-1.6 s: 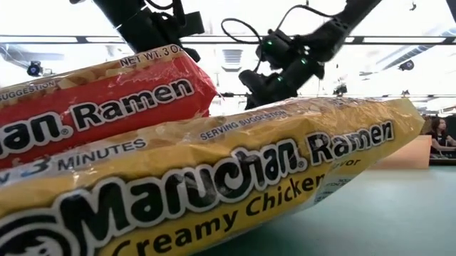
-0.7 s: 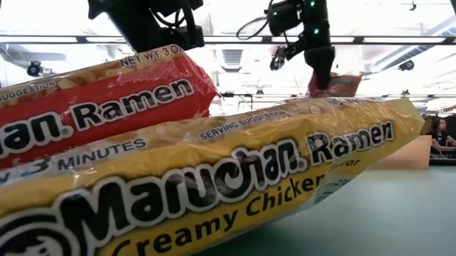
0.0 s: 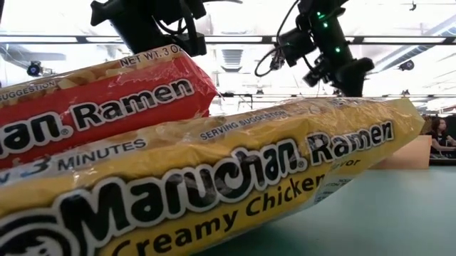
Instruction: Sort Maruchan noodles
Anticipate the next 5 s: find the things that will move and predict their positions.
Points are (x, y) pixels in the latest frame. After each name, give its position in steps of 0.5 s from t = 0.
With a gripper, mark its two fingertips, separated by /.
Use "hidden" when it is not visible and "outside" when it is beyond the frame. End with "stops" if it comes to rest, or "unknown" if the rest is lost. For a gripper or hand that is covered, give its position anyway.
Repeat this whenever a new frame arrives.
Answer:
robot's left gripper: (194, 100)/(197, 103) (194, 100)/(197, 103) (155, 119)/(156, 123) (74, 117)/(73, 119) (80, 137)/(79, 138) (170, 155)/(170, 154) (228, 131)/(230, 128) (261, 143)/(266, 139) (236, 169)/(240, 168) (237, 179)/(240, 178) (238, 179)/(240, 179)
robot's right gripper: (358, 103)/(356, 102) (354, 96)/(352, 92) (295, 102)/(298, 102) (291, 112)/(291, 113) (296, 119)/(296, 120) (294, 118)/(294, 119) (319, 148)/(319, 148) (289, 139)/(290, 138) (289, 107)/(289, 107) (284, 104)/(286, 105) (276, 108)/(281, 119)

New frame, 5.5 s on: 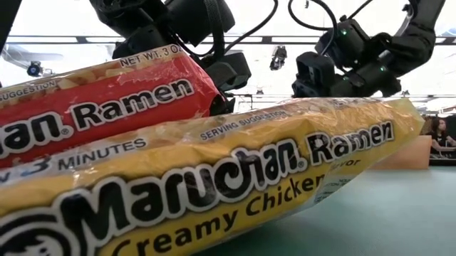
pink ramen packet: hidden hidden hidden hidden hidden hidden hidden (283, 118) (337, 95) (361, 100) hidden
robot's left gripper: (239, 178)/(242, 178) (241, 176)/(243, 177) (242, 174)/(245, 175) (250, 156)/(253, 155) (216, 132)/(218, 132) (185, 130)/(188, 132) (184, 130)/(187, 132) (168, 146)/(171, 149) stops
robot's right gripper: (276, 119)/(281, 135) (257, 133)/(262, 150) (253, 140)/(257, 157) (257, 148)/(258, 155) (257, 150)/(258, 152) (250, 133)/(250, 134) (256, 124)/(257, 124) (281, 101)/(282, 101) (329, 85)/(330, 85) (356, 106)/(357, 106) (343, 108)/(347, 107)

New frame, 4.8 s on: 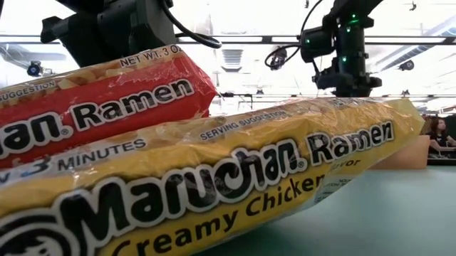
robot's left gripper: (168, 144)/(171, 147) (167, 137)/(170, 140) (92, 113)/(92, 117) (39, 131)/(41, 132) (63, 156)/(64, 155) (162, 141)/(163, 141) (141, 134)/(143, 134) (166, 150)/(168, 150) (193, 143)/(196, 141) (194, 135)/(195, 133) (183, 141)/(184, 142)
robot's right gripper: (350, 116)/(353, 115) (325, 90)/(330, 90) (282, 70)/(286, 72) (300, 84)/(301, 86) (306, 95)/(307, 97) (301, 92)/(303, 94) (293, 99)/(296, 101) (282, 112)/(285, 117) (279, 108)/(282, 118) (257, 126)/(262, 136) (251, 130)/(259, 141)

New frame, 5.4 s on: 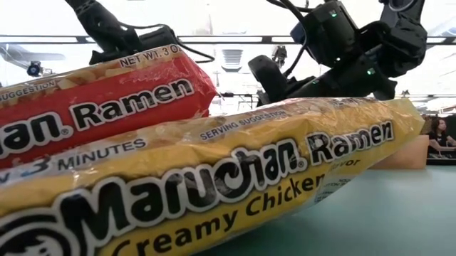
robot's left gripper: (172, 143)/(175, 146) (183, 161)/(187, 162) (202, 152)/(204, 147) (195, 148)/(197, 141) (202, 140)/(205, 131) (203, 136)/(207, 129) (198, 138)/(202, 130) (196, 142)/(203, 126) (197, 141)/(204, 124) (194, 143)/(206, 125) (196, 168)/(211, 151)
robot's right gripper: (237, 138)/(245, 150) (235, 141)/(244, 151) (249, 152)/(257, 161) (267, 146)/(275, 153) (266, 150)/(274, 157) (268, 152)/(276, 158) (262, 145)/(270, 152) (259, 142)/(269, 151) (255, 154)/(265, 162) (255, 153)/(263, 159) (261, 160)/(269, 165)

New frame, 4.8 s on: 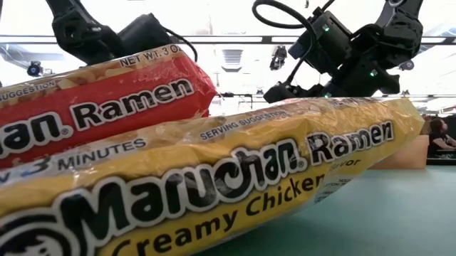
red and yellow ramen packet: hidden hidden hidden hidden hidden (239, 143) (239, 144) (236, 130) (209, 96) (116, 59) (19, 44)
robot's left gripper: (190, 157)/(204, 139) (203, 165)/(217, 148) (206, 162)/(220, 145) (205, 161)/(218, 142) (218, 147)/(231, 126) (234, 145)/(247, 125) (234, 145)/(247, 128) (238, 132)/(246, 120) (233, 74)/(235, 60) (139, 52)/(135, 36) outside
robot's right gripper: (261, 161)/(269, 165) (266, 155)/(272, 160) (251, 118)/(256, 129) (256, 144)/(262, 153) (269, 160)/(276, 166) (272, 163)/(278, 169) (263, 151)/(269, 156) (275, 125)/(279, 132) (293, 116)/(296, 121) (296, 137)/(300, 140) (299, 143)/(303, 146)

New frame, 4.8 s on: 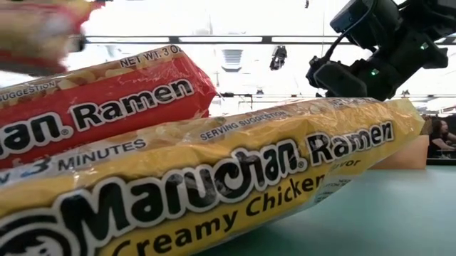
yellow creamy chicken ramen packet: (196, 181) (196, 181) (196, 181) (196, 181) (196, 181) (196, 181) (235, 178) (301, 173) (343, 171) (353, 176) (353, 179)
red ramen packet: (82, 117) (82, 117) (82, 117) (82, 117) (82, 117) (82, 117) (114, 129) (167, 150) (210, 163) (244, 164) (256, 164)
red and yellow ramen packet: (28, 32) (5, 62) (0, 92) hidden hidden hidden hidden (11, 121) stops
robot's left gripper: (47, 29)/(36, 9) outside outside (9, 88)/outside (139, 46)/(138, 34) (74, 86)/(57, 58) outside (98, 157)/(74, 125) (219, 143)/(217, 130) (249, 137)/(253, 134) (260, 115)/(268, 112)
robot's right gripper: (299, 142)/(303, 145) (301, 145)/(305, 147) (301, 145)/(305, 148) (295, 138)/(300, 142) (298, 65)/(298, 82) (289, 57)/(287, 81) (288, 76)/(287, 98) (273, 111)/(274, 131) (262, 144)/(267, 150) (256, 132)/(262, 135) (275, 138)/(281, 140)

